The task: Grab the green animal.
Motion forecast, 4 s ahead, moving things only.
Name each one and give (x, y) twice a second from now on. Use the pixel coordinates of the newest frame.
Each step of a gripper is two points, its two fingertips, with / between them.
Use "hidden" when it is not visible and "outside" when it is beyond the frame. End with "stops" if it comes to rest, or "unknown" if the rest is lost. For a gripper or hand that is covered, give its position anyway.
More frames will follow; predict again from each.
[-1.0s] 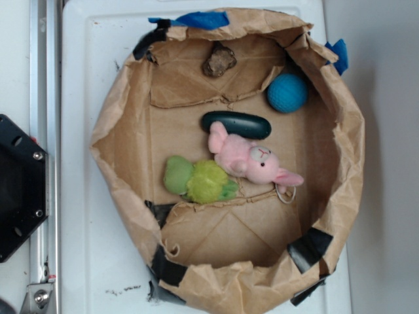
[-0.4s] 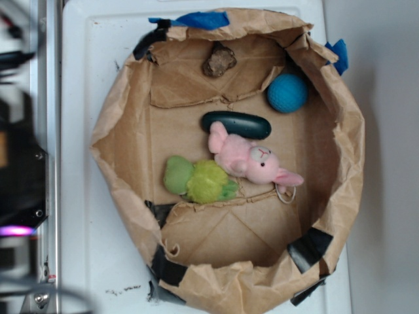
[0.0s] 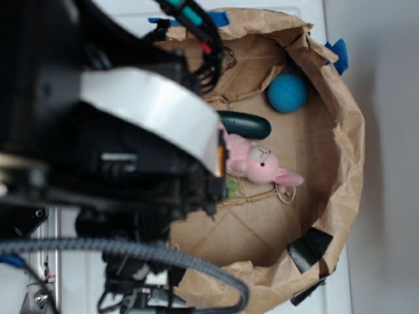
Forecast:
green plush animal: (199, 179) (199, 179) (199, 179) (199, 179) (199, 179) (197, 179) (193, 178) (189, 178) (198, 156)
pink plush bunny: (251, 160) (251, 160) (251, 160) (251, 160) (251, 160) (255, 159) (263, 158) (270, 158) (272, 158)
dark green toy cucumber: (236, 125) (236, 125) (236, 125) (236, 125) (236, 125) (240, 122) (247, 118) (253, 114) hidden
blue dimpled ball: (287, 93) (287, 93) (287, 93) (287, 93) (287, 93) (288, 91) (290, 89) (292, 86) (292, 86)
robot's right gripper: (162, 147)/(158, 242) (191, 145)/(183, 214) (194, 139)/(189, 205) (220, 126)/(220, 193) (202, 151)/(196, 211) (218, 148)/(210, 203) (223, 151)/(217, 191) (214, 160)/(208, 199) (232, 138)/(229, 188)

